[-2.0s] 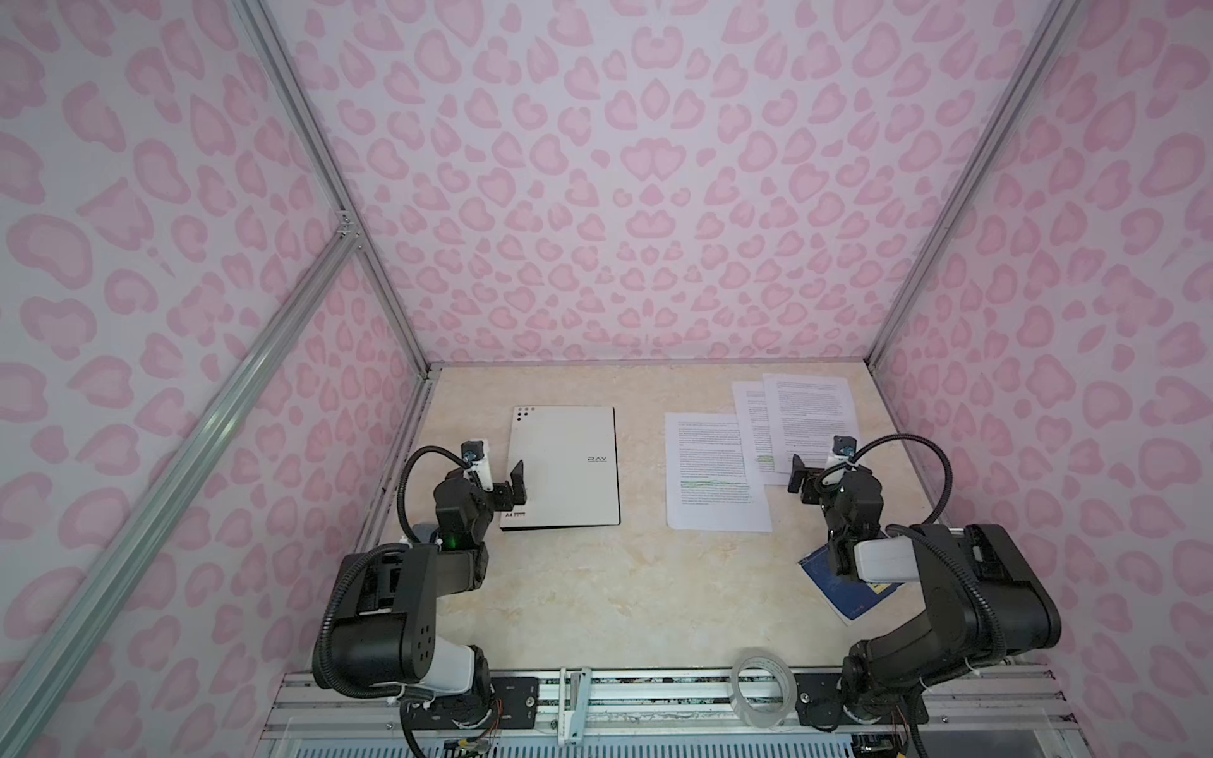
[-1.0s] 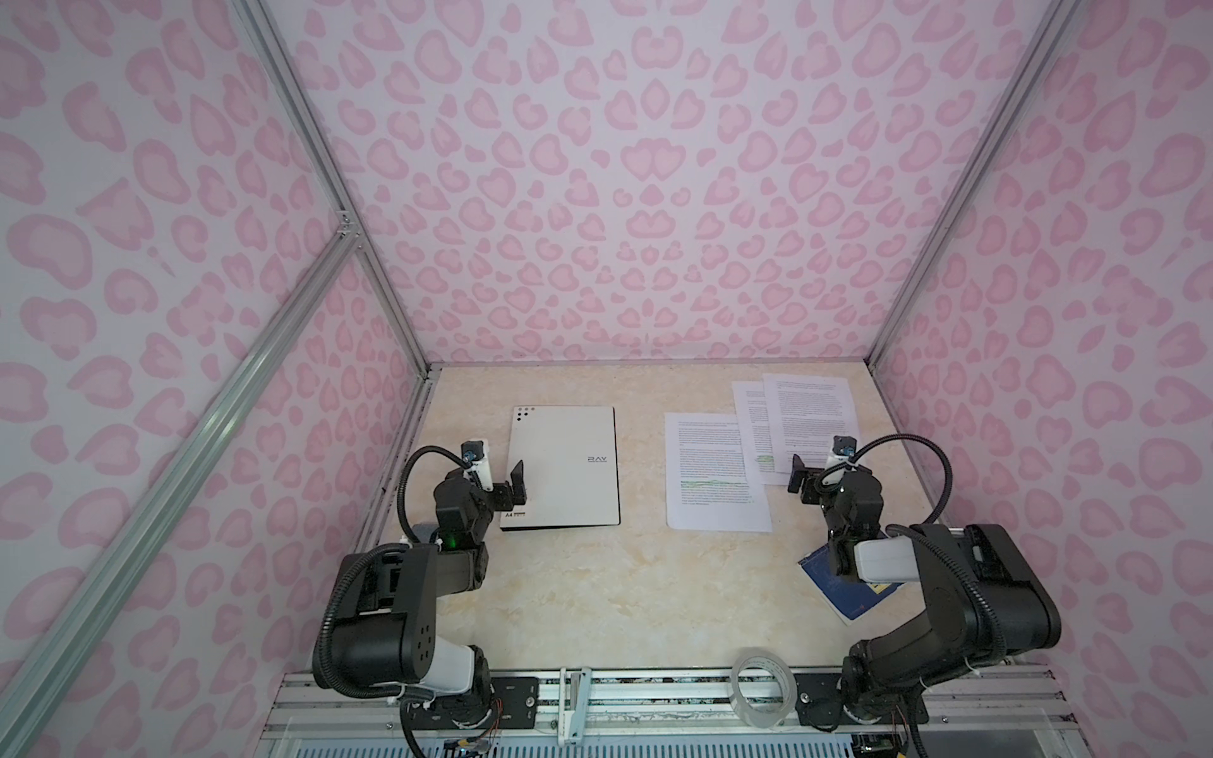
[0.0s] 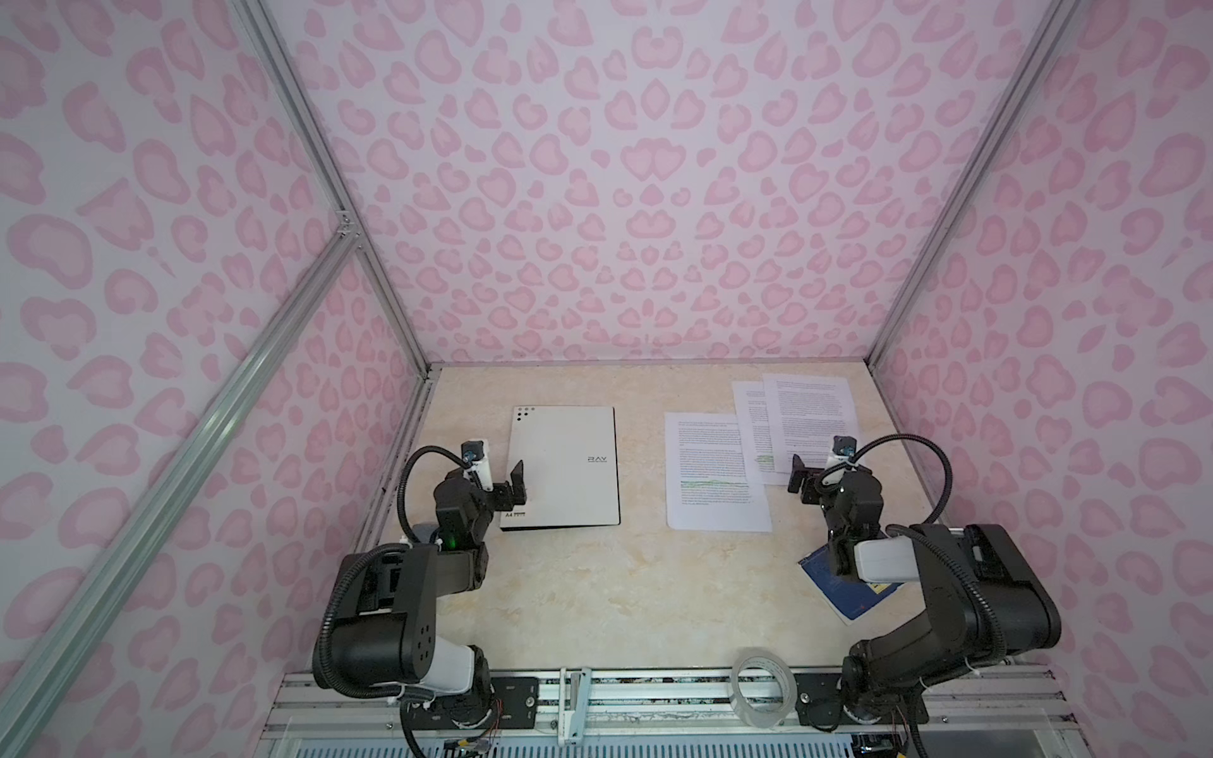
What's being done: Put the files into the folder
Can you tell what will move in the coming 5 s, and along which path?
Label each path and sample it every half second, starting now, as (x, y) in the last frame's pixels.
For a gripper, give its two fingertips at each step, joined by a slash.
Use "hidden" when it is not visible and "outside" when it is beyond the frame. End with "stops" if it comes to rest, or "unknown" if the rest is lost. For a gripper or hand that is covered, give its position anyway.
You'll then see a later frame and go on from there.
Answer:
robot's left gripper: (476, 463)/(521, 464) (476, 463)/(521, 464) (475, 463)/(521, 464) (473, 415)/(520, 418) (489, 431)/(530, 461) (514, 501)/(531, 547) (521, 497)/(538, 541) (521, 492)/(539, 534) (519, 486)/(539, 526) (517, 481)/(539, 519) (514, 480)/(539, 516)
robot's right gripper: (797, 457)/(844, 460) (797, 457)/(844, 460) (797, 457)/(844, 460) (805, 422)/(856, 427) (768, 438)/(818, 448) (721, 488)/(767, 489) (714, 482)/(759, 483) (708, 477)/(753, 477) (702, 482)/(745, 480) (681, 489)/(719, 485) (655, 494)/(686, 493)

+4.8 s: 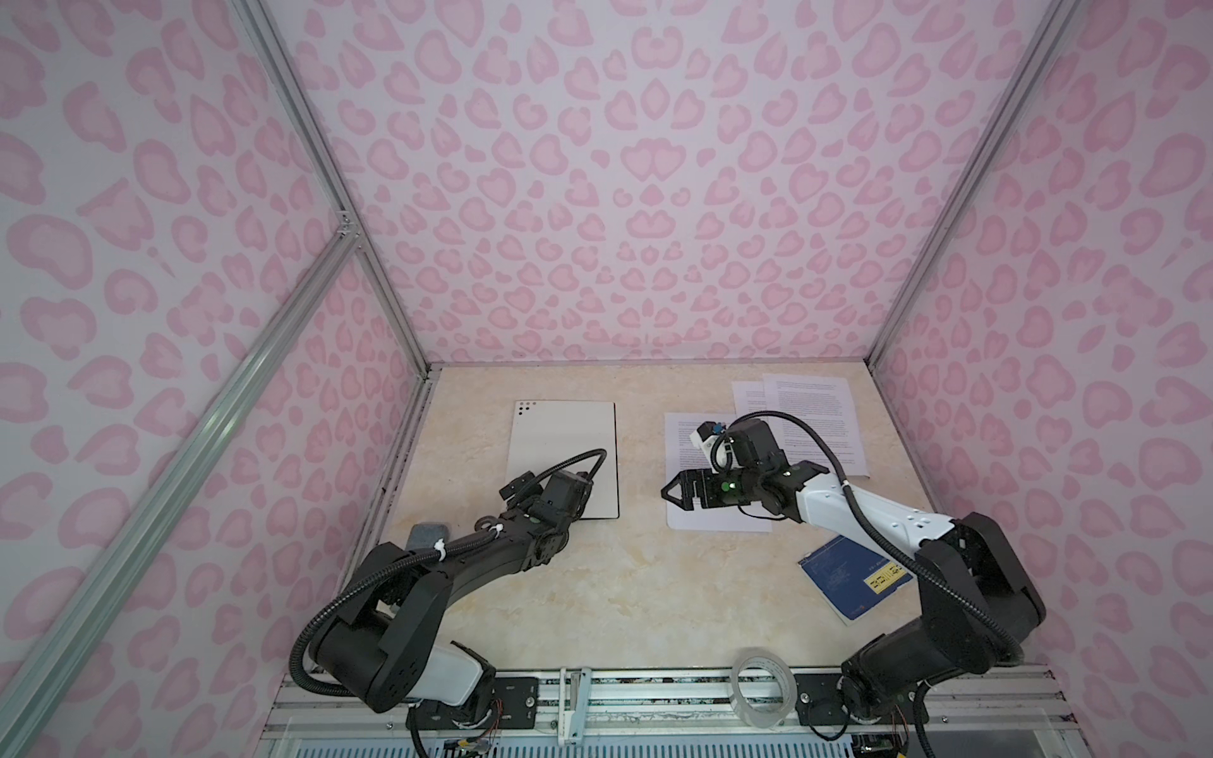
robot's right gripper: (663, 493)/(696, 490) (646, 493)/(676, 492) (640, 491)/(669, 492) (633, 488)/(661, 490) (622, 489)/(647, 493) (612, 484)/(634, 490) (609, 480)/(631, 487) (606, 479)/(627, 486) (599, 479)/(620, 487) (594, 475)/(612, 485) (592, 463)/(606, 477)

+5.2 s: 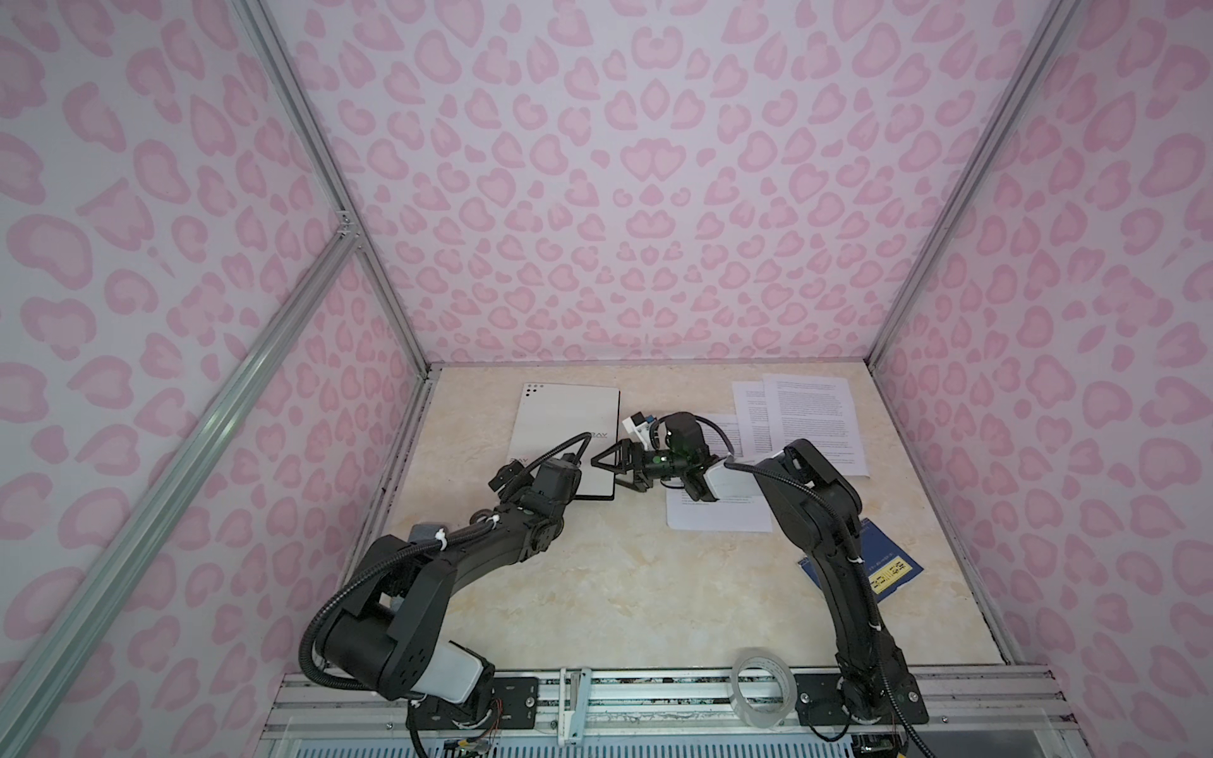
white folder with black inside: (563, 442) (559, 440) (552, 436) (548, 437) (563, 452) (577, 479) (571, 477) (564, 476) (560, 476) (556, 477) (549, 479)
robot's left gripper: (502, 469)/(531, 500) (472, 441)/(520, 458) (488, 417)/(535, 422) (486, 421)/(533, 423) (496, 410)/(542, 411) (521, 419)/(561, 417) (526, 410)/(565, 405) (526, 402)/(566, 394) (515, 406)/(559, 401) (507, 409)/(530, 409) (495, 416)/(498, 416)
robot's right gripper: (592, 462)/(605, 477) (580, 452)/(592, 463) (562, 435)/(577, 440) (571, 445)/(571, 445) (592, 461)/(592, 461) (604, 486)/(611, 488) (580, 473)/(591, 476) (551, 455)/(561, 459) (527, 442)/(534, 446) (524, 440)/(531, 445) (559, 466)/(571, 468)

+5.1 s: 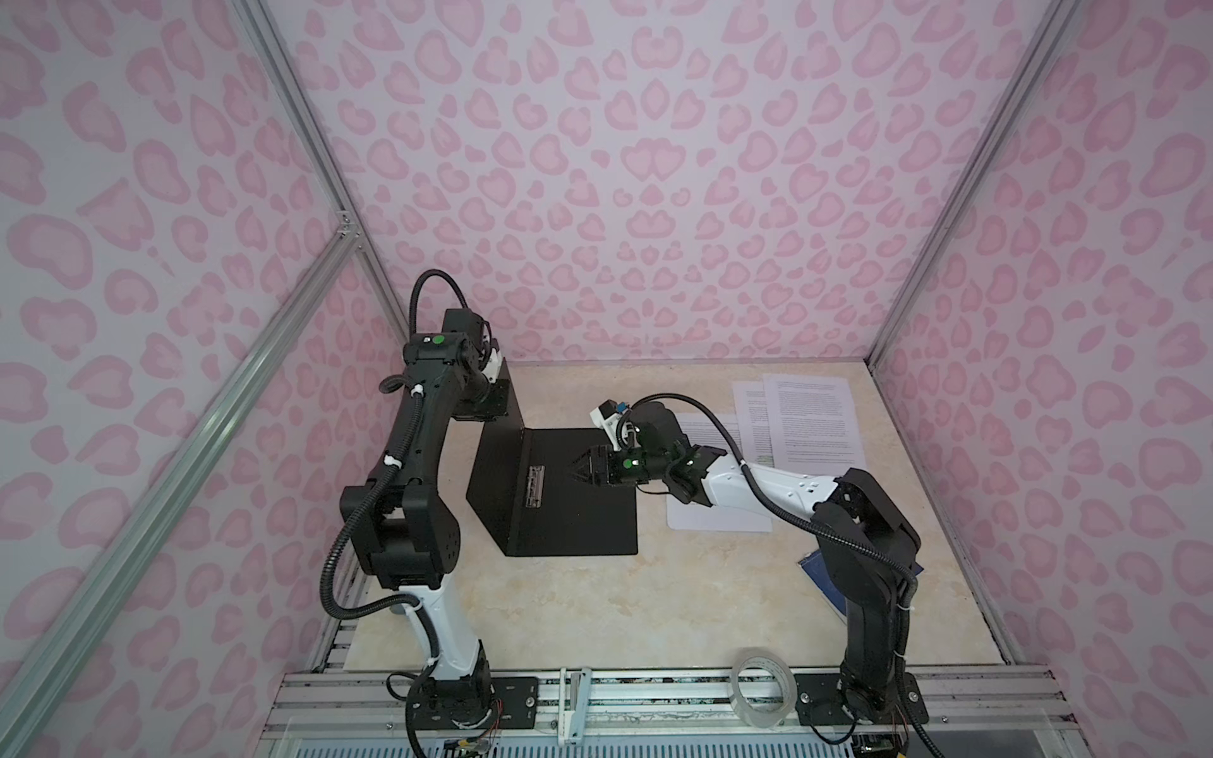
white folder with black inside: (548, 479) (561, 485) (561, 491) stops
robot's left gripper: (495, 416)/(498, 416) (498, 422)/(500, 421) (497, 433)/(499, 432) (494, 440)/(496, 440) stops
robot's right gripper: (564, 471)/(577, 472) (588, 494)/(605, 493) (588, 498)/(604, 497) (561, 514)/(575, 510) (554, 525)/(562, 522) (550, 523)/(557, 521) (552, 528)/(558, 526) stops

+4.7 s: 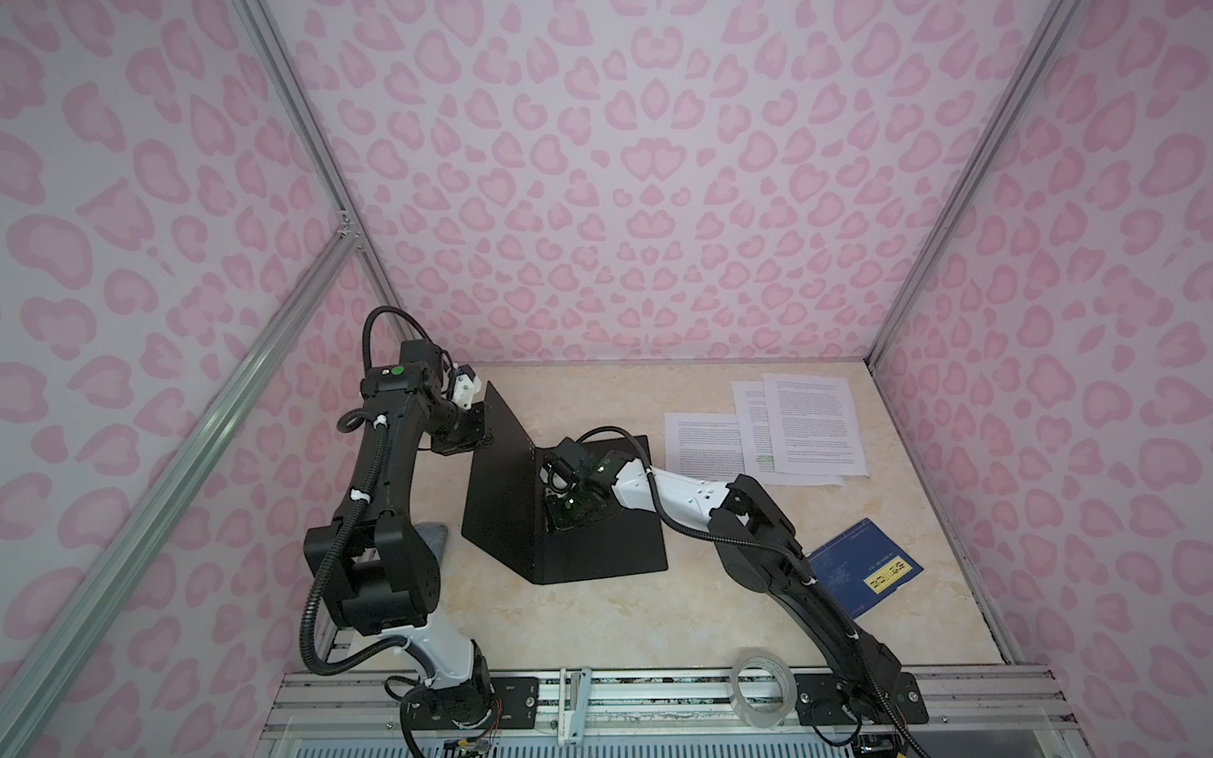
robot's right gripper: (551, 530)/(552, 530) (550, 530)/(551, 530) (553, 529)/(553, 529) (555, 526)/(556, 526) (556, 520)/(557, 520) (555, 515)/(555, 515) (553, 503)/(554, 503) (548, 497)/(558, 494) (551, 499)/(560, 495) (535, 523)/(544, 519) (525, 512)/(534, 508)

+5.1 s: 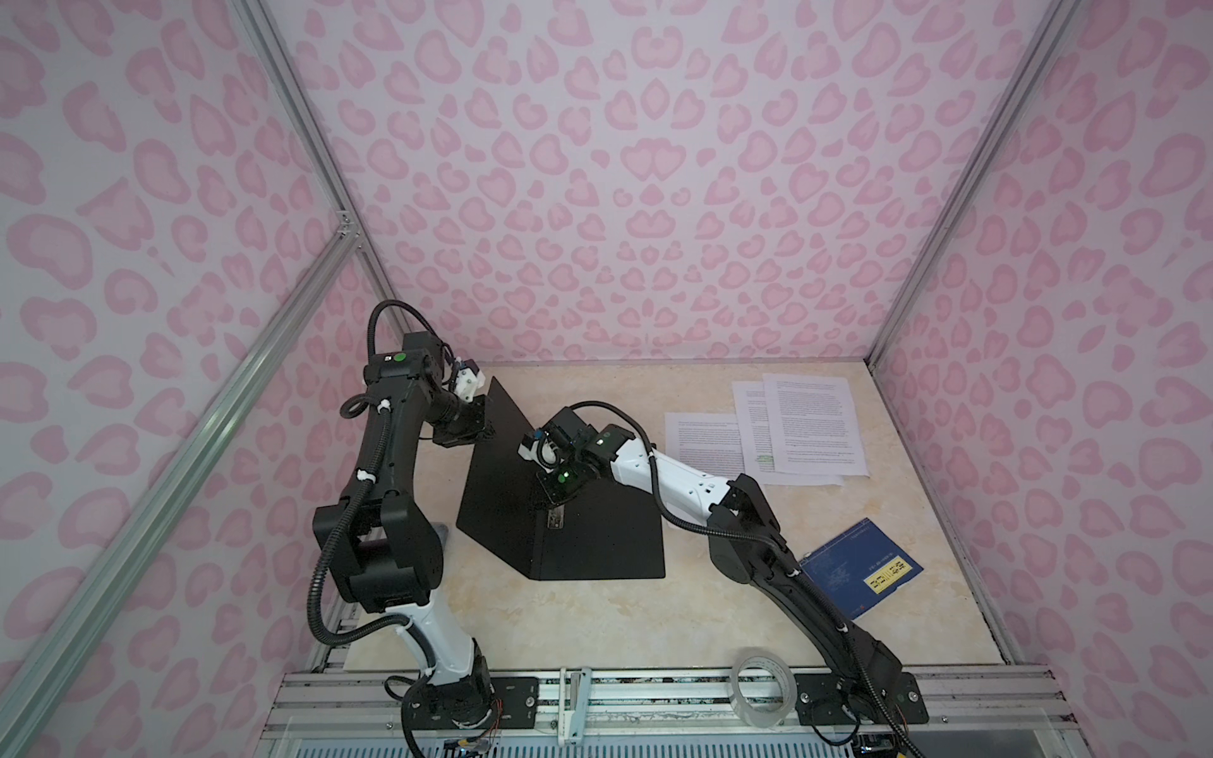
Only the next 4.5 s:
white folder with black inside: (553, 496) (557, 498) (556, 502) (553, 503) (548, 505) (540, 507) stops
robot's left gripper: (494, 438)/(496, 438) (495, 440)/(497, 439) (495, 440)/(497, 440) (492, 441)/(494, 440) (479, 449)/(485, 448) (446, 474)/(470, 466) (431, 499)/(464, 486) (414, 508)/(459, 493) (394, 488)/(444, 476) (418, 452)/(469, 449)
robot's right gripper: (527, 508)/(535, 505) (539, 484)/(547, 481) (545, 454)/(554, 453) (552, 443)/(561, 442) (580, 465)/(590, 463) (598, 479)/(609, 477) (603, 478)/(614, 475) (605, 474)/(617, 471) (628, 455)/(643, 451) (682, 466)/(700, 461)

